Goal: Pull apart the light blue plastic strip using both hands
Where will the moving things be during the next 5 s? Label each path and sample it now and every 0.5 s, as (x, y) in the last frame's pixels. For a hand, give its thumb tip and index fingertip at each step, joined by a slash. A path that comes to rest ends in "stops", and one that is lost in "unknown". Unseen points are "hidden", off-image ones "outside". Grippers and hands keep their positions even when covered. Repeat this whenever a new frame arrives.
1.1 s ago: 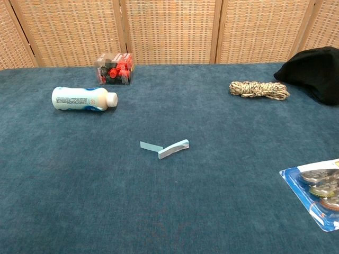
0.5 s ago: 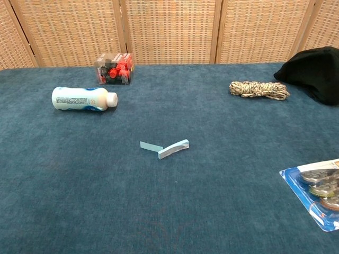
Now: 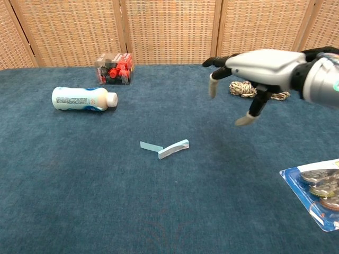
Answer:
thick light blue strip: (174, 149) (174, 149) (174, 149) (174, 149) (175, 150) (174, 148) (176, 133) (184, 118) (185, 117) (184, 118) (182, 118)
thin light blue strip: (151, 147) (151, 147) (151, 147) (151, 147) (153, 147) (152, 143) (153, 127) (160, 112) (162, 112) (160, 114) (158, 113)
left robot hand: outside outside outside outside outside outside outside outside (58, 90)/(85, 32) (106, 107)/(127, 73) (136, 107)/(148, 88)
right robot hand: (237, 123)/(212, 97) (201, 142)/(189, 129) (193, 149)/(183, 138) (189, 151)/(180, 140) (186, 151)/(180, 143) (183, 147)/(180, 142) (185, 132)/(183, 127) (194, 118)/(191, 112) (195, 116)/(192, 111) (194, 117)/(191, 112) (191, 117)/(189, 112)

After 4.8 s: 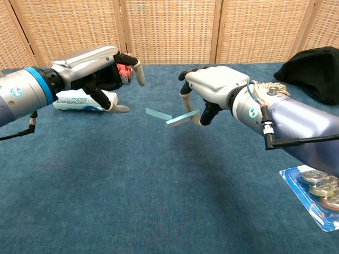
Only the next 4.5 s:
thick light blue strip: (183, 118) (182, 117) (186, 113) (187, 110) (187, 108) (188, 105) (198, 107) (195, 130) (193, 134) (193, 134)
thin light blue strip: (159, 114) (159, 112) (162, 107) (164, 104) (164, 103) (162, 101) (121, 93) (76, 118) (70, 127) (70, 127)
left robot hand: (128, 110)/(142, 85) (147, 107)/(156, 93) (158, 112)/(165, 100) (162, 106)/(164, 99) (163, 103)/(164, 99) (161, 101)/(161, 98) (118, 93)/(119, 90) (56, 95)/(71, 59) (3, 82)/(13, 18) outside
right robot hand: (192, 117)/(190, 112) (192, 117)/(189, 111) (195, 113)/(192, 107) (196, 111)/(193, 105) (196, 109)/(194, 103) (198, 106)/(195, 100) (207, 108)/(204, 102) (214, 116)/(198, 71) (243, 92)/(221, 36) outside

